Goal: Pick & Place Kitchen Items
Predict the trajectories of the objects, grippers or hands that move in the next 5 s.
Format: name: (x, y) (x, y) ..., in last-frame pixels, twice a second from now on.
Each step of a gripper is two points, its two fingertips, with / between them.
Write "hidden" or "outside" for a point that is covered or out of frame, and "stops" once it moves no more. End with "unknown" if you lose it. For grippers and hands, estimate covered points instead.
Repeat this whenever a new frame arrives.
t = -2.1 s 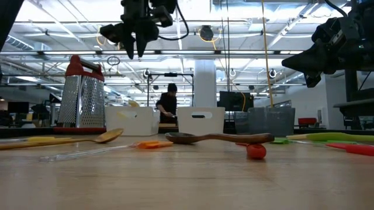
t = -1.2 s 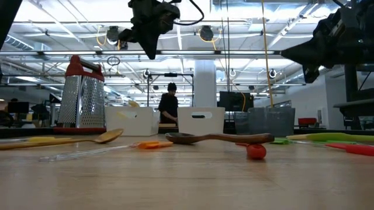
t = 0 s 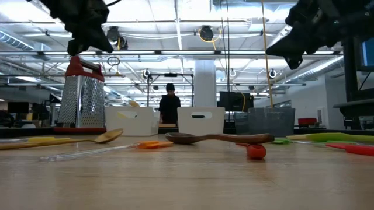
robot's left gripper: (112, 52)/(112, 52) (99, 47)/(99, 47) (90, 54)/(90, 54) (92, 54)/(92, 54) (92, 59)/(92, 58) (89, 53)/(89, 52) (92, 46)/(92, 45) stops
robot's right gripper: (267, 50)/(267, 51) (264, 65)/(264, 65) (283, 94)/(283, 94) (291, 97)/(291, 98) (293, 97)/(292, 99) (300, 104)/(298, 105) (303, 121)/(301, 120) (302, 131)/(299, 130) (305, 145)/(302, 143) (305, 146)/(305, 145) (298, 137)/(298, 136)

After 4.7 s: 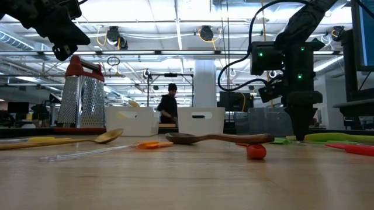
knife with pale yellow handle: (301, 138) (296, 128) (260, 90) (228, 41) (214, 21) (207, 27) (199, 35) (196, 38) (196, 30) (196, 27) (195, 26)
robot's left gripper: (90, 44)/(90, 43) (91, 45)/(90, 43) (95, 39)/(94, 37) (112, 16)/(112, 14) (146, 26)/(146, 24) (170, 27)/(170, 25) (191, 32)/(192, 30) (192, 51)/(194, 38) (192, 53)/(194, 32) (196, 47)/(198, 26) (197, 42)/(199, 20)
robot's right gripper: (305, 145)/(305, 145) (293, 128)/(293, 128) (263, 94)/(263, 95) (221, 33)/(220, 36) (215, 20)/(215, 23) (207, 24)/(206, 27) (196, 38)/(195, 41) (196, 38)/(196, 41) (195, 28)/(194, 31) stops

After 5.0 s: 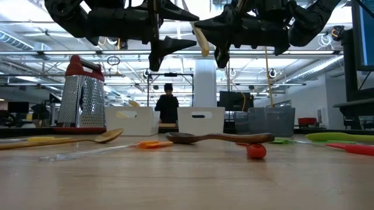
knife with pale yellow handle: (195, 26) (195, 23) (194, 20) (194, 22) (193, 27) (192, 33) (188, 48) (175, 67) (149, 69) (132, 68) (122, 74)
robot's left gripper: (197, 42)/(199, 20) (196, 45)/(199, 23) (201, 41)/(204, 19) (202, 35)/(204, 24) (203, 31)/(203, 26) (201, 38)/(202, 33) (196, 52)/(197, 47) (182, 69)/(184, 65) (155, 69)/(157, 66) (114, 66)/(118, 65) (112, 79)/(115, 78)
robot's right gripper: (194, 27)/(193, 31) (192, 22)/(191, 26) (190, 19)/(190, 22) (190, 19)/(189, 22) (190, 22)/(189, 27) (190, 27)/(189, 36) (191, 36)/(191, 50) (196, 62)/(198, 71) (201, 71)/(202, 71) stops

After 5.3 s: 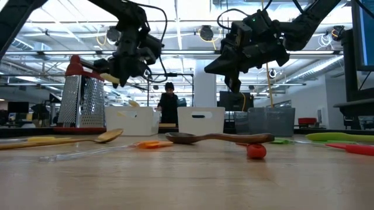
knife with pale yellow handle: (123, 82) (130, 86) (126, 89) (122, 92) (122, 101) (128, 109) (133, 113) stops
robot's left gripper: (114, 84)/(117, 84) (122, 86)/(126, 85) (121, 86)/(125, 86) (111, 91)/(115, 90) (108, 92)/(115, 92) (107, 94)/(117, 94) (103, 76)/(111, 75) (125, 50)/(125, 50) (114, 51)/(114, 51) (92, 51)/(92, 51) (88, 56)/(88, 56)
robot's right gripper: (205, 70)/(205, 70) (206, 68)/(206, 68) (206, 68)/(206, 68) (206, 68)/(206, 68) (206, 68)/(206, 68) (206, 68)/(206, 68) (206, 69)/(206, 69) (206, 71)/(206, 71) (204, 71)/(204, 71) (216, 52)/(216, 52) (247, 53)/(247, 53)

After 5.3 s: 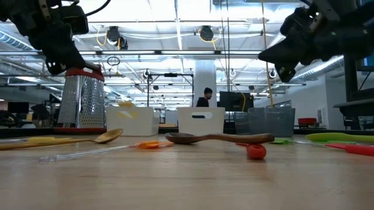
robot's left gripper: (86, 67)/(86, 66) (46, 92)/(46, 91) (36, 108)/(36, 103) (27, 118)/(28, 110) (38, 131)/(37, 127) (23, 136)/(21, 132) outside outside outside outside outside
robot's right gripper: (259, 56)/(259, 56) (266, 65)/(266, 65) (267, 67)/(267, 67) (266, 65)/(266, 65) stops

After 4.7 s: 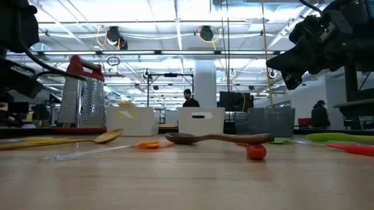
knife with bright yellow handle: (28, 140) (31, 140) (33, 139) (36, 139) (60, 138) (65, 138) stops
robot's left gripper: outside outside outside outside (71, 131)/(77, 129) (51, 133)/(58, 131) (48, 126)/(55, 124) (43, 123)/(49, 121) (50, 127)/(58, 122) (48, 134)/(58, 129) (56, 144)/(63, 144)

